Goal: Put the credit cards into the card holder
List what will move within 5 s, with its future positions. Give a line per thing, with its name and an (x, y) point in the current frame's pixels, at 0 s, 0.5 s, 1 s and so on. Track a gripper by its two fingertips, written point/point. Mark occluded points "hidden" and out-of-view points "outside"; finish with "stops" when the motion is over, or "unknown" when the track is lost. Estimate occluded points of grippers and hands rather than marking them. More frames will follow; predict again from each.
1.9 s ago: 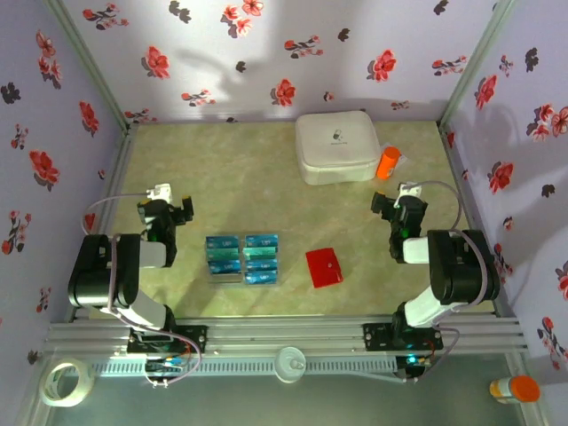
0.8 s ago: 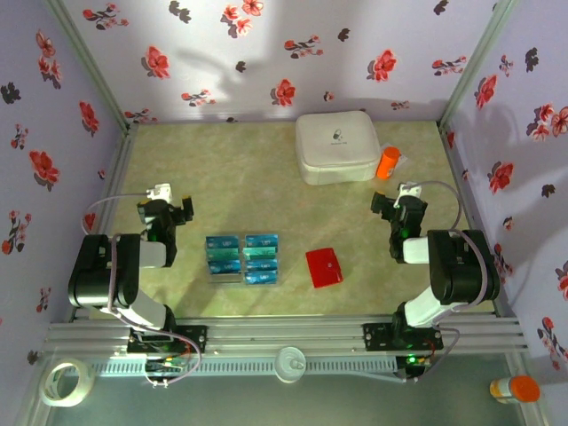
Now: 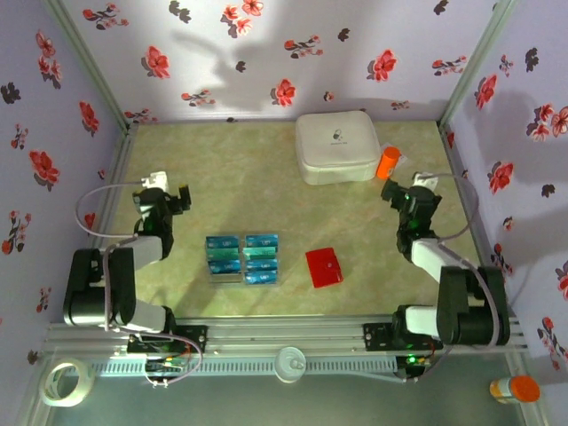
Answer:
clear stand with blue cards: (242, 260) (242, 260) (242, 260) (245, 257) (247, 254) (252, 248) (268, 227) (284, 206) (289, 200) stops
robot's left gripper: (147, 191)/(179, 187) (126, 189)/(154, 167) (145, 251)/(172, 229) (158, 262)/(187, 243) (163, 267)/(192, 250) (171, 261)/(199, 246) (190, 232)/(218, 218) (210, 206)/(238, 195) (216, 202)/(243, 191) (206, 199)/(233, 189) (192, 193)/(221, 180)
robot's right gripper: (396, 181)/(426, 192) (358, 183)/(381, 193) (286, 268)/(311, 254) (280, 292)/(303, 270) (282, 283)/(305, 262) (289, 268)/(313, 249) (291, 248)/(317, 233) (296, 234)/(323, 223) (303, 225)/(330, 216) (308, 223)/(335, 214) (280, 238)/(304, 235)

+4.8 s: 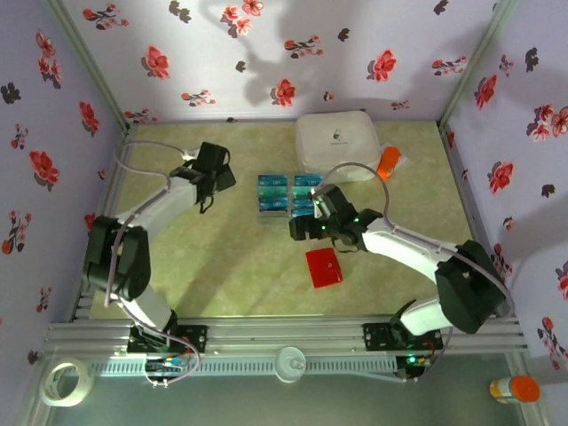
robot's left gripper: (194, 189)/(223, 177) (188, 209)/(217, 195) (180, 222)/(208, 205) (181, 224)/(209, 208) (188, 232)/(214, 214) (192, 234)/(217, 217) (196, 235)/(222, 218) (204, 236)/(230, 220) (215, 249)/(240, 233) (228, 250)/(254, 236) (234, 250)/(261, 238)
robot's right gripper: (294, 228)/(319, 224) (264, 236)/(286, 234) (257, 214)/(279, 215) (261, 210)/(284, 210) (282, 221)/(307, 221) (271, 226)/(294, 227) (268, 215)/(290, 217) (289, 226)/(311, 229) (337, 267)/(351, 273) (337, 269)/(349, 277) (329, 266)/(341, 273)

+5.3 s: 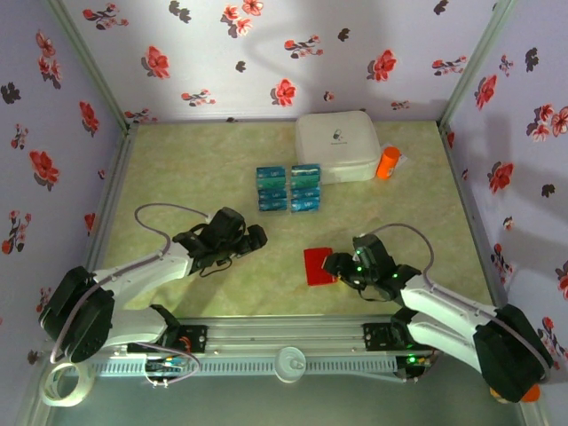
red card holder: (320, 266) (319, 266) (314, 264) (304, 249) (264, 218) (246, 217) (244, 218) (243, 219) (245, 222) (247, 225) (251, 217)
robot's left gripper: (235, 251)/(261, 238) (235, 250)/(262, 237) (236, 251)/(262, 238) (233, 248)/(260, 235) (225, 216)/(244, 199) (231, 211)/(240, 201) (234, 205)/(238, 199) (236, 204)/(237, 203) (242, 207)/(243, 206) stops
robot's right gripper: (326, 265)/(337, 272) (324, 266)/(334, 274) (326, 270)/(330, 273) (316, 254)/(317, 254) (278, 223)/(278, 223) (260, 222)/(260, 222) (256, 221)/(256, 222) (263, 221)/(273, 226) (254, 219)/(271, 219) (252, 226)/(269, 223) (295, 234)/(315, 232)

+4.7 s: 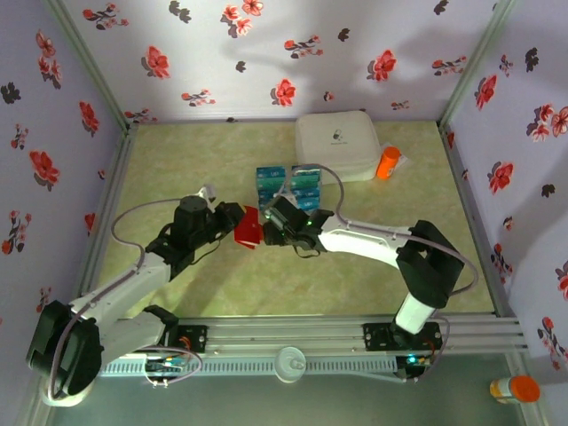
red card holder: (248, 226) (254, 211) (261, 196) (262, 188) (263, 182) (264, 178) (264, 177) (265, 177) (272, 191) (287, 212) (286, 225)
robot's left gripper: (243, 210)/(244, 209) (245, 204)/(246, 203) (253, 181)/(253, 180) (253, 168)/(253, 167) (254, 164)/(254, 163) (253, 163)/(253, 162) (253, 162)/(253, 161) (254, 161)/(253, 160) (241, 183)/(244, 163) (246, 181)/(275, 173) (238, 209)/(272, 213)
robot's right gripper: (271, 232)/(287, 230) (293, 220)/(324, 220) (283, 195)/(300, 199) (271, 182)/(279, 187) (277, 174)/(280, 178) (275, 173)/(277, 177) (272, 170)/(273, 173) (273, 171)/(273, 171) (282, 185)/(283, 186) (295, 207)/(295, 207) (300, 214)/(301, 214)

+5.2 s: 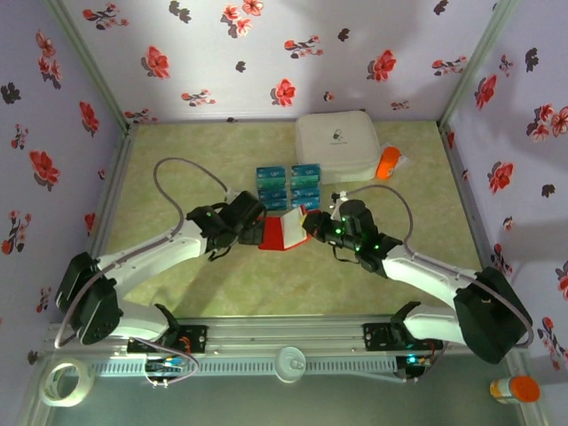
red card holder: (285, 229) (281, 244) (269, 253) (268, 254) (268, 256) (268, 256) (266, 256) (270, 255) (271, 255) (268, 255) (266, 256)
robot's left gripper: (222, 225)/(255, 228) (222, 235)/(254, 239) (216, 243)/(248, 247) (214, 244)/(245, 249) (213, 243)/(244, 248) (212, 241)/(243, 246) (211, 241)/(242, 247) (235, 219)/(267, 219) (263, 235)/(290, 229) (249, 256)/(276, 250) (246, 255)/(274, 251)
robot's right gripper: (303, 220)/(303, 220) (298, 236)/(299, 236) (286, 246)/(287, 247) (285, 243)/(293, 247) (295, 237)/(301, 238) (299, 242)/(299, 243) stops

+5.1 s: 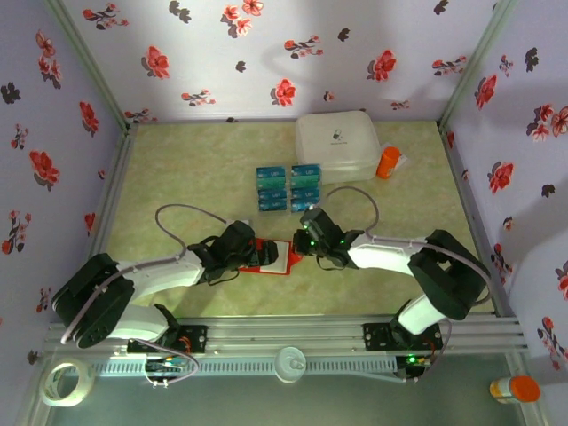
robot's left gripper: (246, 255)/(273, 251) (244, 253)/(272, 249) (240, 256)/(269, 255) (240, 256)/(269, 254) (240, 256)/(264, 255) (241, 255)/(261, 254) (241, 255)/(261, 254) (240, 254)/(263, 254) (217, 245)/(245, 240) (209, 250)/(237, 243) (209, 254)/(237, 247)
robot's right gripper: (296, 241)/(297, 241) (283, 241)/(283, 241) (282, 244)/(282, 244) (277, 243)/(278, 243) (273, 244)/(273, 244) (265, 239)/(276, 241) (264, 238)/(278, 241) (258, 237)/(272, 241) (239, 228)/(252, 232) (238, 237)/(252, 242) (235, 229)/(248, 234)

